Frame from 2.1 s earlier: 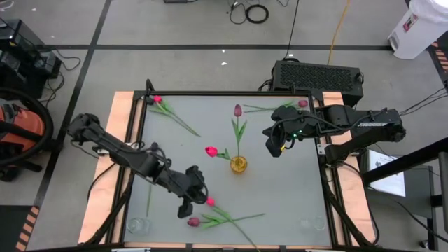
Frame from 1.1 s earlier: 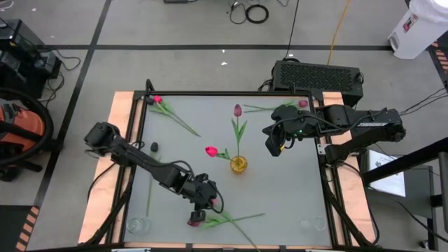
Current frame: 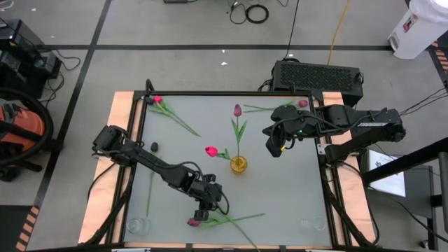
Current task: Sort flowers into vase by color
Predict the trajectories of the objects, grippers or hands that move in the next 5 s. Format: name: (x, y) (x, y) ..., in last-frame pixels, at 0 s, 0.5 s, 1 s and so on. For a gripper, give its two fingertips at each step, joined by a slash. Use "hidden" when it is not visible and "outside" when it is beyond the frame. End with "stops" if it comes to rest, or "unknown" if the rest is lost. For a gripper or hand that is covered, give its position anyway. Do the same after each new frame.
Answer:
bright pink tulip: (228, 218) (228, 218) (228, 218) (229, 217) (232, 214) (233, 212) (233, 209) (230, 202) (227, 188) (228, 179) (229, 178)
robot's left gripper: (216, 202)/(215, 208) (217, 201)/(215, 207) (215, 203)/(214, 210) (215, 204)/(213, 211) (214, 205)/(213, 211) (212, 210)/(212, 210) (212, 206)/(211, 207) (209, 199)/(209, 200) (205, 188)/(205, 189) (205, 181)/(205, 181) (205, 180)/(205, 180)
robot's right gripper: (263, 132)/(263, 132) (263, 132)/(263, 132) (263, 132)/(263, 132) (263, 132)/(263, 132) (263, 132)/(263, 132) (263, 132)/(263, 132) (263, 132)/(263, 132) (263, 131)/(263, 131) (260, 141)/(260, 141) (256, 166)/(257, 162) (251, 177)/(253, 170)

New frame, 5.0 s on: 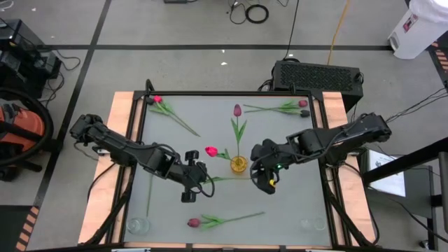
robot's left gripper: (205, 180)/(205, 180) (207, 179)/(207, 179) (208, 178)/(208, 179) (208, 178)/(208, 179) (208, 178)/(208, 179) (208, 178)/(208, 179) (208, 178)/(208, 178) (208, 177)/(208, 181) (202, 174)/(202, 181) (187, 171)/(188, 180) (179, 165)/(181, 173)
robot's right gripper: (251, 177)/(253, 170) (243, 178)/(244, 172) (243, 179)/(244, 173) (246, 181)/(248, 175) (249, 181)/(251, 175) (251, 182)/(251, 180) (253, 182)/(253, 182) (253, 182)/(253, 182) (255, 181)/(255, 181) (256, 179)/(256, 179) (258, 176)/(258, 176)

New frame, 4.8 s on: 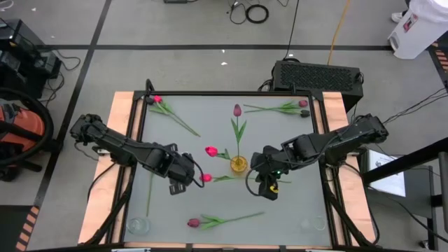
bright pink tulip: (234, 178) (230, 161) (224, 134) (218, 116) (217, 115) (229, 114) (236, 116) (224, 124) (216, 126) (213, 128) (212, 130)
robot's left gripper: (180, 167)/(182, 175) (181, 166)/(184, 174) (185, 168)/(188, 176) (186, 169)/(189, 177) (188, 170)/(191, 178) stops
robot's right gripper: (257, 180)/(257, 180) (262, 167)/(262, 167) (256, 149)/(256, 149) (248, 137)/(248, 137) (242, 137)/(242, 137) (254, 134)/(254, 134) (252, 138)/(252, 137) (239, 141)/(239, 141) (230, 142)/(230, 142) (227, 145)/(227, 145) (225, 147)/(225, 147)

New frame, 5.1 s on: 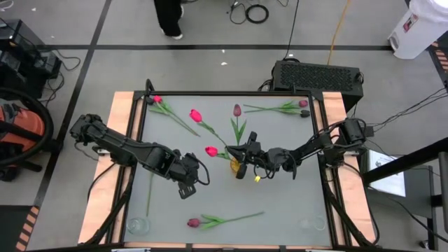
bright pink tulip: (211, 131) (211, 129) (210, 132) (209, 135) (209, 137) (209, 139) stops
robot's left gripper: (189, 174)/(192, 181) (189, 174)/(192, 181) (189, 174)/(192, 181) (189, 174)/(192, 181) (189, 174)/(192, 181) (188, 173)/(191, 181) (186, 172)/(190, 180) (186, 172)/(190, 180) (186, 172)/(190, 179) (185, 168)/(189, 175) (179, 150)/(183, 157)
robot's right gripper: (225, 147)/(225, 147) (225, 143)/(225, 143) (225, 146)/(225, 146) (226, 151)/(226, 151) (226, 152)/(226, 152) (225, 153)/(226, 152) (225, 153)/(226, 151) (225, 153)/(226, 149) (225, 153)/(227, 148) (228, 150)/(230, 145) (238, 142)/(240, 136)

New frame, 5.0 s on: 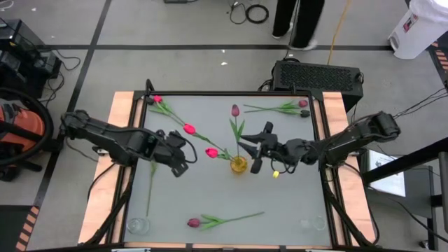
robot's left gripper: (179, 150)/(183, 157) (170, 133)/(176, 140) (173, 120)/(178, 126) (179, 123)/(184, 129) (181, 123)/(186, 129) (180, 120)/(185, 126) (187, 120)/(191, 126) (193, 113)/(196, 120) (186, 116)/(190, 123) (172, 118)/(176, 124) (173, 140)/(176, 148)
robot's right gripper: (238, 142)/(240, 136) (257, 134)/(258, 130) (264, 139)/(265, 136) (264, 141)/(265, 137) (264, 141)/(264, 138) (264, 141)/(264, 138) (264, 141)/(264, 138) (264, 142)/(264, 138) (264, 143)/(264, 140) (263, 152)/(263, 149) (265, 161)/(264, 158)

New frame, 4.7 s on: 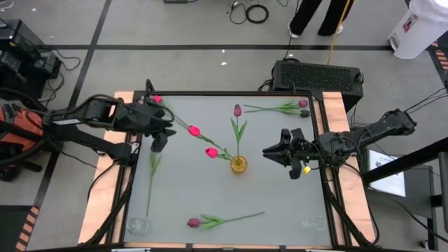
robot's left gripper: (172, 126)/(176, 133) (173, 148)/(176, 156) (175, 173)/(177, 182) (178, 177)/(180, 186) (178, 177)/(180, 186) stops
robot's right gripper: (264, 155)/(263, 152) (266, 166)/(265, 164) (260, 181)/(260, 179) (251, 196)/(250, 192) (242, 210)/(242, 204) (241, 215)/(240, 206) (242, 219)/(241, 211) (248, 226)/(247, 218) (248, 224)/(247, 216) (246, 221)/(246, 213) (250, 222)/(250, 215)

